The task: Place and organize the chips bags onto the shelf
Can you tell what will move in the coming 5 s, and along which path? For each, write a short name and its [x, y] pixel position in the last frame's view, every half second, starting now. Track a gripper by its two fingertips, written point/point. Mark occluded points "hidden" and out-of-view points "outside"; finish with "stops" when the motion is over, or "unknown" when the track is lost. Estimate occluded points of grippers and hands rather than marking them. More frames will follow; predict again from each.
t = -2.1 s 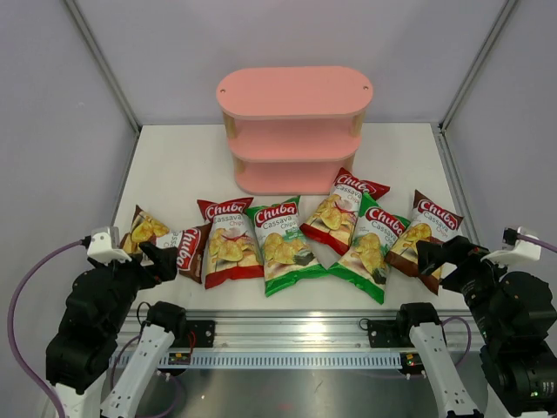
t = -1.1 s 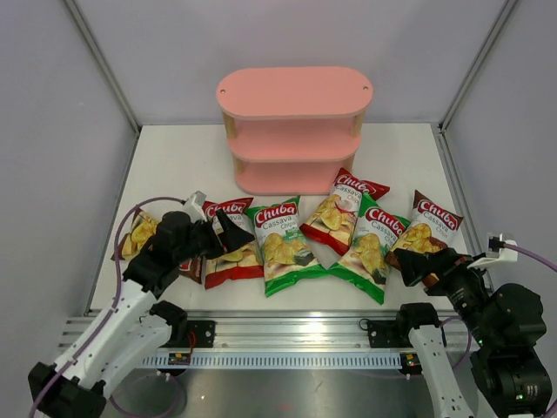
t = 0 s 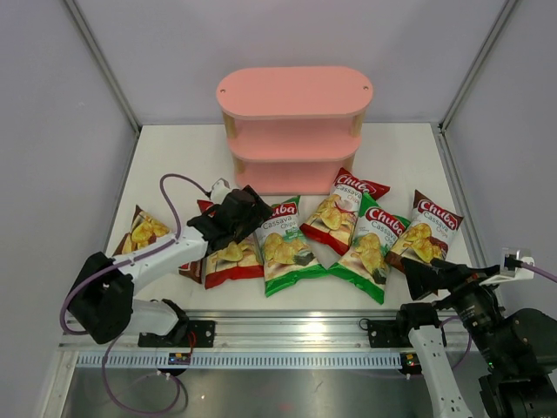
green chips bag: [283, 244] [283, 244] [283, 244] [282, 244] [282, 244] [277, 232] [274, 221] [284, 212] [295, 208] [303, 212] [306, 214]
robot's left gripper: [250, 227]/[271, 209] [253, 227]/[272, 206] [254, 231]/[269, 208] [260, 227]/[266, 219] [255, 228]/[258, 223] [251, 217]/[252, 214] [253, 208]/[253, 205] [262, 196]/[262, 194] [273, 189]/[273, 188] [283, 194]/[283, 194] [287, 195]/[287, 195]
robot's right gripper: [405, 258]/[434, 259] [402, 263]/[429, 262] [396, 263]/[421, 261] [394, 264]/[419, 261] [377, 258]/[398, 258] [352, 251]/[366, 253] [345, 251]/[356, 252] [342, 248]/[349, 245] [336, 250]/[342, 237] [326, 257]/[333, 239] [320, 248]/[329, 227]

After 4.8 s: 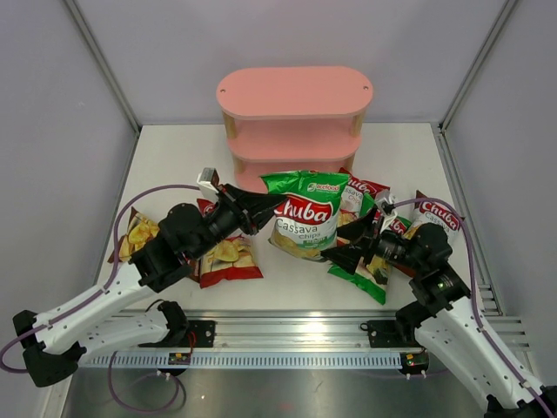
green chips bag: [305, 214] [308, 214] [315, 207] [314, 211] [312, 214] [309, 215] [299, 191] [304, 170] [313, 163] [319, 162] [318, 151]
robot's left gripper: [286, 196]/[286, 196] [289, 195]/[289, 194] [285, 181]/[287, 172] [267, 182]/[284, 196] [288, 222]/[294, 258] [297, 234]/[297, 249] [293, 214]/[296, 223] [308, 188]/[308, 191] [316, 188]/[316, 190] [323, 186]/[326, 188] [276, 196]/[297, 194]
robot's right gripper: [322, 251]/[332, 231] [314, 246]/[319, 228] [319, 239]/[319, 230] [323, 242]/[322, 235] [325, 249]/[321, 242] [331, 255]/[326, 244] [351, 255]/[346, 231] [341, 232]/[334, 215] [341, 210]/[337, 197] [340, 204]/[338, 197] [336, 188]/[337, 187]

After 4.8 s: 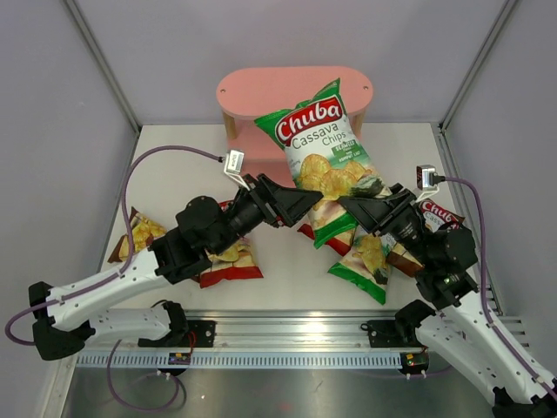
green chips bag: [325, 163] [303, 127] [282, 92] [263, 83] [252, 82] [252, 84] [253, 84] [251, 81] [253, 77] stops
robot's left gripper: [303, 190]/[320, 191] [218, 210]/[243, 207] [177, 215]/[212, 217] [169, 218]/[204, 219] [166, 220]/[200, 220] [163, 221]/[198, 220] [161, 224]/[195, 222] [159, 225]/[193, 222] [157, 225]/[190, 223] [157, 226]/[191, 223] [172, 228]/[204, 228]
robot's right gripper: [340, 196]/[339, 193] [325, 160]/[327, 162] [284, 106]/[290, 114] [251, 97]/[259, 108] [247, 94]/[255, 107] [247, 101]/[260, 121] [250, 103]/[259, 124] [250, 102]/[254, 113] [250, 95]/[254, 107] [250, 97]/[259, 121] [278, 116]/[292, 141]

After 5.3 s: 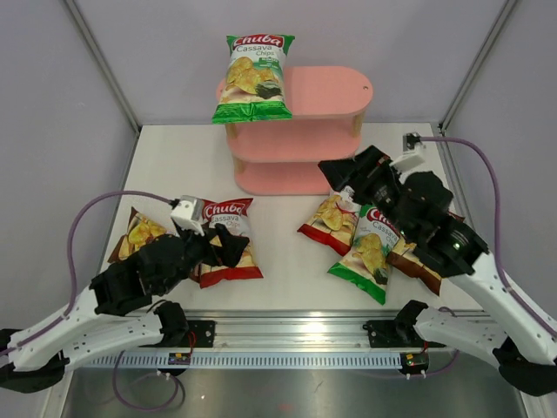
green chips bag: [372, 248] [372, 248] [372, 248] [373, 250] [371, 255] [348, 241] [315, 224] [306, 224] [306, 226] [319, 225] [337, 176]
robot's left gripper: [220, 231]/[249, 238] [298, 245]/[322, 258] [336, 257]/[360, 267] [349, 266]/[369, 273] [352, 275]/[353, 275] [342, 261]/[342, 261] [313, 235]/[313, 235] [319, 242]/[319, 242] [331, 254]/[331, 254] [331, 258]/[337, 263] [293, 263]/[310, 271]
robot's right gripper: [322, 163]/[344, 173] [397, 246]/[413, 244] [422, 271]/[428, 265] [397, 276]/[402, 268] [393, 276]/[399, 268] [380, 268]/[390, 265] [353, 251]/[355, 262] [334, 229]/[332, 247] [330, 221]/[327, 241] [337, 226]/[336, 233] [358, 216]/[358, 219]

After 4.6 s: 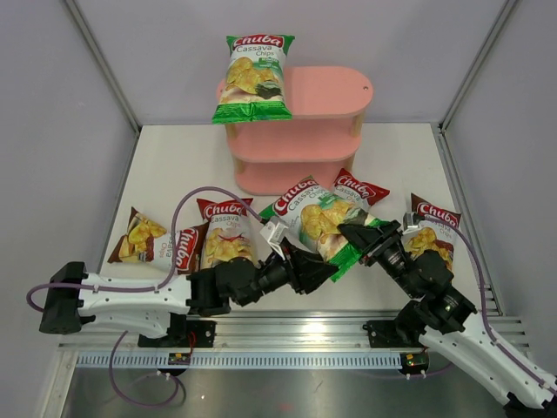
green chips bag: [320, 222] [339, 169] [358, 115] [363, 78] [339, 73] [332, 75] [334, 76] [330, 72] [329, 71] [331, 75] [330, 77]
robot's left gripper: [329, 259]/[337, 265] [287, 264]/[305, 271] [258, 264]/[281, 269] [227, 243]/[259, 255] [205, 240]/[238, 253] stops
robot's right gripper: [340, 225]/[339, 231] [363, 212]/[363, 215] [371, 143]/[376, 148] [368, 75]/[376, 85] [341, 75]/[348, 84] [331, 76]/[344, 97] [336, 88]/[344, 105] [330, 79]/[336, 93] [333, 80]/[339, 94] [332, 83]/[340, 105] [333, 82]/[346, 108]

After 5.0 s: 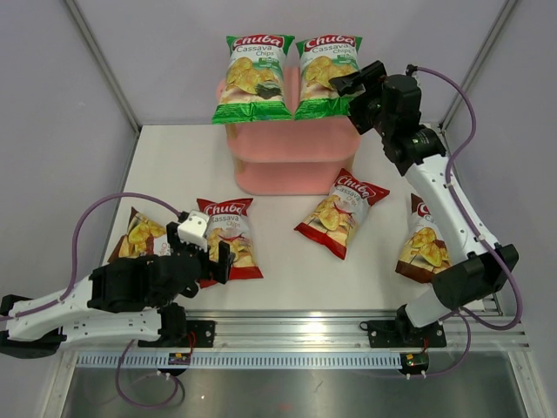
red chips bag: [228, 241] [228, 241] [228, 241] [228, 241] [228, 241] [228, 241] [228, 241] [228, 241] [228, 241] [234, 242] [244, 245]
robot's left gripper: [201, 240]/[234, 253] [202, 241]/[235, 254] [212, 242]/[245, 254] [209, 245]/[241, 256] [209, 245]/[241, 257] [209, 246]/[241, 257] [214, 247]/[247, 256] [188, 238]/[220, 230] [194, 240]/[221, 230] [210, 244]/[235, 234] [229, 255]/[252, 246]
robot's right gripper: [333, 82]/[347, 109] [353, 102]/[370, 128] [368, 101]/[384, 125] [353, 112]/[360, 127] [342, 109]/[349, 124] [349, 101]/[357, 117] [371, 126]/[396, 138] [377, 202]/[404, 205] [372, 251]/[392, 240] [369, 265]/[388, 250] [364, 266]/[381, 253]

